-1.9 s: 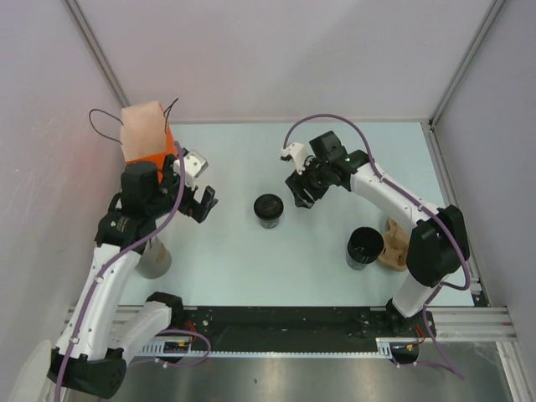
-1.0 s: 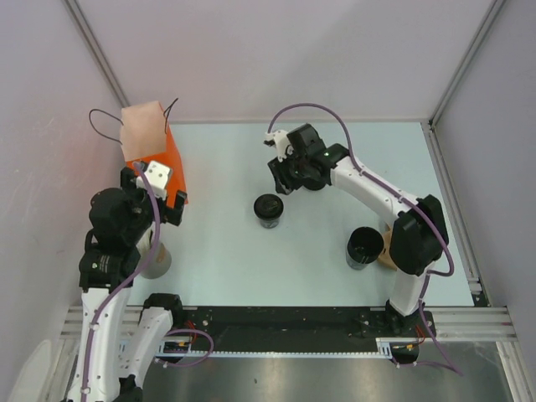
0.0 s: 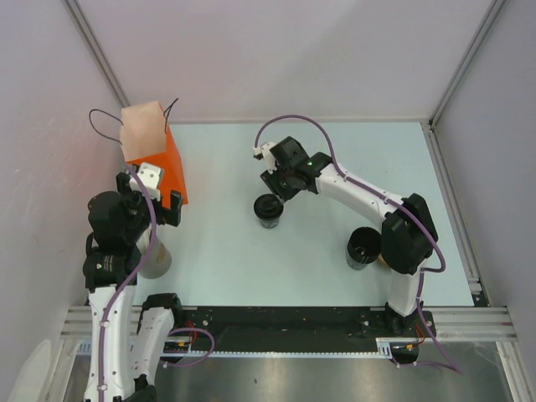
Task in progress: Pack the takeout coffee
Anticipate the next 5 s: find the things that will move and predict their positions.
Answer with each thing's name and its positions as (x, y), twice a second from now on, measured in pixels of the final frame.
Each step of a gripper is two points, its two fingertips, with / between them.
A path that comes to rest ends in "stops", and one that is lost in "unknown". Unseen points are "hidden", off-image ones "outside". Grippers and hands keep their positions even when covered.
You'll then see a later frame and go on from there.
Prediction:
orange paper bag: (154, 157) (154, 157) (154, 157) (154, 157) (154, 157) (154, 157) (154, 157) (154, 157) (157, 156) (170, 156) (192, 165)
black lidded coffee cup: (269, 210) (270, 212) (271, 213) (272, 215) (278, 210) (288, 198) (294, 196) (295, 194) (297, 193) (299, 191) (305, 186)
robot's left gripper: (150, 186)/(182, 196) (151, 187)/(183, 197) (151, 187)/(183, 197) (152, 188)/(184, 199) (148, 174)/(180, 185) (131, 133)/(165, 144) (148, 119)/(179, 129) (162, 111)/(187, 121) (181, 115)/(184, 116) (200, 119)/(200, 119) (221, 128)/(221, 128)
robot's right gripper: (277, 198)/(284, 192) (276, 202)/(281, 198) (277, 204)/(280, 201) (277, 203)/(278, 202) (288, 195)/(288, 195) (297, 185)/(298, 184) (302, 182)/(303, 181) (305, 182)/(305, 182) (308, 180)/(308, 180) (310, 179)/(311, 179) (315, 174)/(316, 174)

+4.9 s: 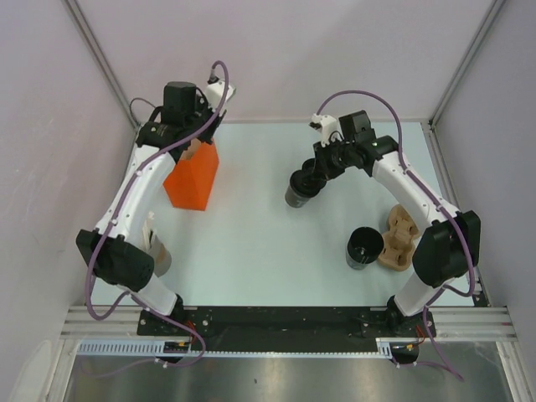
orange paper bag: (186, 159) (205, 178) (224, 196) (233, 203) (239, 206) (243, 209) stops
black lidded coffee cup: (302, 188) (311, 182) (319, 175) (321, 160) (321, 142) (311, 127) (260, 163) (247, 185) (248, 199) (251, 210) (253, 215)
robot's left gripper: (216, 126)/(216, 126) (239, 147)/(239, 147) (257, 171)/(257, 171) (271, 188)/(271, 188) (269, 170)/(280, 201) (209, 123)/(237, 152) (184, 133)/(214, 154) (195, 140)/(217, 154) (205, 146)/(214, 152) (207, 148)/(210, 149) (201, 147)/(204, 149)
robot's right gripper: (314, 175)/(314, 175) (321, 170)/(321, 169) (333, 165)/(333, 165) (337, 163)/(338, 162) (340, 159)/(341, 159) (330, 110)/(330, 109) (266, 145)/(266, 145) (255, 167)/(256, 166) (252, 185)/(252, 184) (255, 196)/(256, 195) (257, 200)/(257, 199)

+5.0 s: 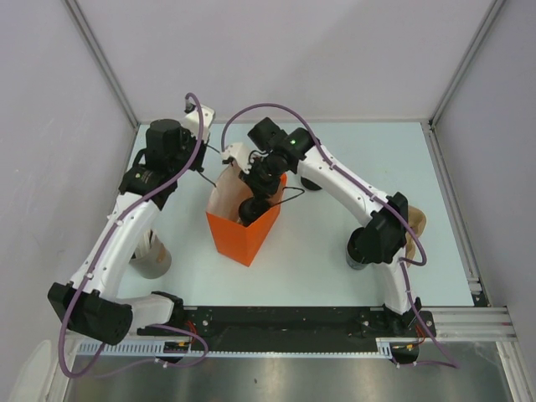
black lidded coffee cup: (253, 214) (250, 219) (256, 223) (256, 227) (255, 228) (255, 229) (255, 229) stops
robot's right gripper: (257, 200)/(257, 199) (254, 205)/(254, 204) (260, 212)/(260, 212) (259, 219)/(260, 219) (260, 220)/(260, 220) (259, 219)/(259, 218) (260, 221)/(260, 220) (258, 222)/(259, 221) (258, 224)/(258, 224) stops

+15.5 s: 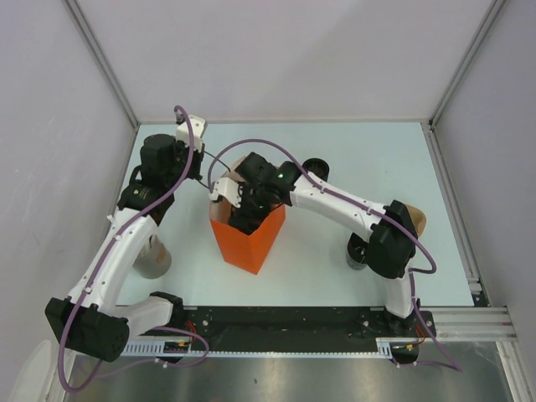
orange paper bag: (247, 214) (247, 214) (247, 214) (246, 213) (245, 212) (242, 208) (243, 190) (246, 173) (250, 171) (250, 163) (250, 163)
black lidded coffee cup: (248, 238) (248, 238) (248, 238) (245, 238) (242, 237) (233, 234) (232, 215) hidden (237, 193) hidden hidden
robot's left gripper: (202, 154)/(202, 154) (202, 154)/(202, 154) (203, 155)/(203, 155) (203, 152)/(203, 152) (207, 152)/(207, 152) (215, 140)/(215, 140) (228, 120)/(228, 120) (238, 106)/(238, 106) (248, 102)/(250, 103) (232, 91)/(258, 110) (170, 104)/(204, 120)
robot's right gripper: (249, 235)/(251, 211) (243, 215)/(249, 185) (256, 172)/(269, 140) (296, 176)/(306, 141) (290, 203)/(292, 170) (284, 206)/(285, 177) (302, 198)/(308, 165) (320, 190)/(332, 160) (326, 186)/(339, 159) (324, 189)/(338, 162) (324, 192)/(337, 165)

